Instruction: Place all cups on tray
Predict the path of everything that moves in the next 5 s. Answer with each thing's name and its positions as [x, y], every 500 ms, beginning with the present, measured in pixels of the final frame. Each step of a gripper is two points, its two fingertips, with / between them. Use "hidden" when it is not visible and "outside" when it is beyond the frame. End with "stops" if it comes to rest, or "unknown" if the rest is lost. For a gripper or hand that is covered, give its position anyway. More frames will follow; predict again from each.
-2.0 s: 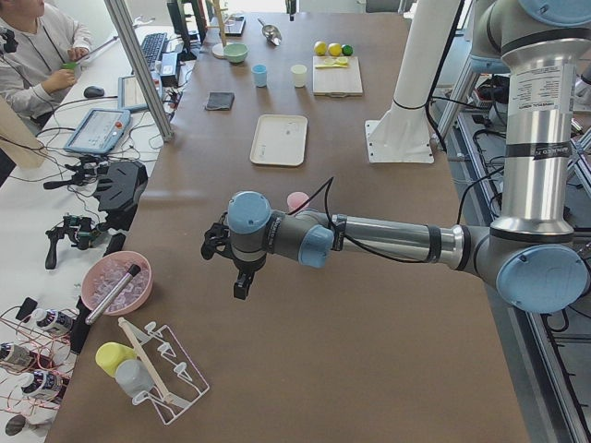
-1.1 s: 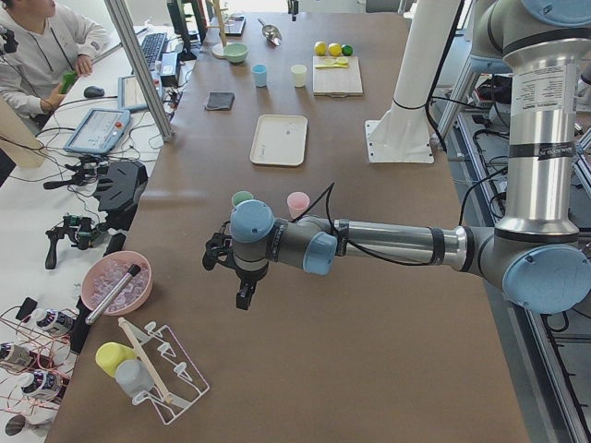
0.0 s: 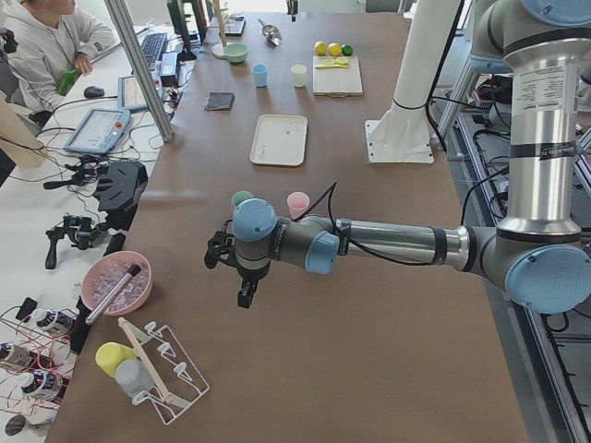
pink cup: [298, 206] [298, 206] [298, 206] [298, 206] [298, 206] [298, 206] [297, 203] [291, 176] [284, 149] stops
left gripper: [243, 308]/[247, 305] [253, 274]/[256, 271] [262, 241]/[264, 238] [266, 233]/[267, 230] [269, 226]/[270, 222] [281, 222]/[282, 218] [294, 217]/[295, 212] [288, 186]/[288, 182] [281, 156]/[282, 152] [273, 159]/[272, 155] [264, 167]/[262, 163]
right gripper: [293, 22]/[294, 20] [293, 34]/[294, 32] [294, 46]/[295, 43] [297, 58]/[297, 54] [300, 70]/[300, 66] [295, 74]/[296, 71] [290, 77]/[291, 74] [293, 89]/[294, 85] [296, 100]/[296, 96] [287, 90]/[287, 86] [276, 77]/[275, 73]

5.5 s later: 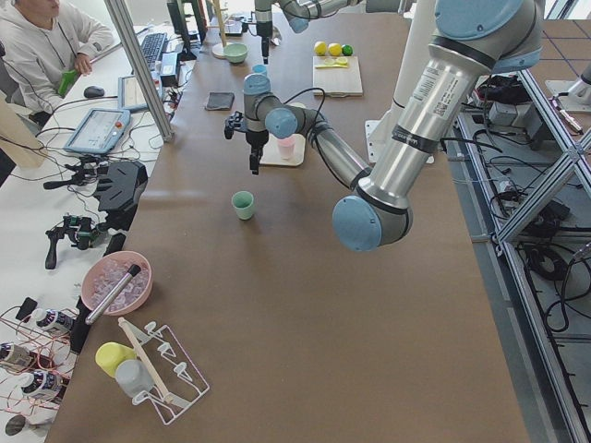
green cup: [243, 205] [243, 205] [243, 205] [243, 205] [246, 188] [250, 169] [253, 153] [257, 151] [260, 149] hidden hidden
blue cup: [260, 76] [260, 76] [260, 75] [261, 75] hidden hidden hidden hidden hidden hidden [272, 117]
left gripper: [256, 174]/[253, 170] [240, 193]/[237, 189] [237, 207]/[233, 203] [233, 221]/[228, 217] [239, 201]/[234, 198] [245, 179]/[240, 175] [251, 159]/[246, 156] [252, 159]/[248, 156] [254, 160]/[250, 157] [242, 183]/[237, 180] [232, 225]/[224, 220]
right gripper: [266, 65]/[265, 61] [263, 64]/[262, 60] [263, 67]/[261, 63] [262, 69]/[260, 66] [266, 81]/[263, 79] [270, 95]/[267, 92] [273, 104]/[270, 102] [272, 83]/[269, 80] [270, 62]/[268, 59] [273, 46]/[271, 43] [276, 36]/[274, 33]

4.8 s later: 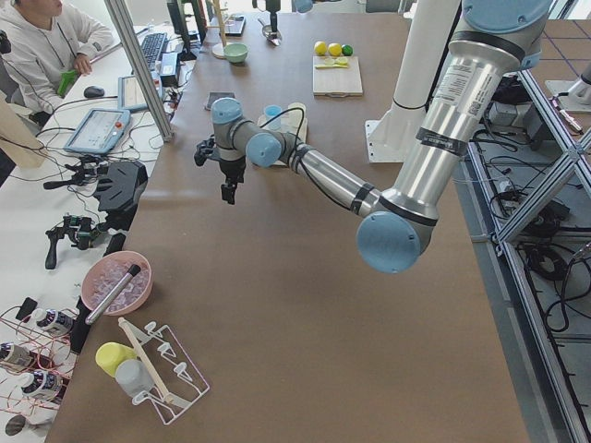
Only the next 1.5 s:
left gripper: [232, 204]/[224, 199] [232, 247]/[224, 243] [235, 280]/[226, 277] [244, 292]/[234, 290]
right gripper: [275, 40]/[273, 37] [277, 33]/[276, 30] [279, 27]/[278, 24] [282, 24]/[281, 22]

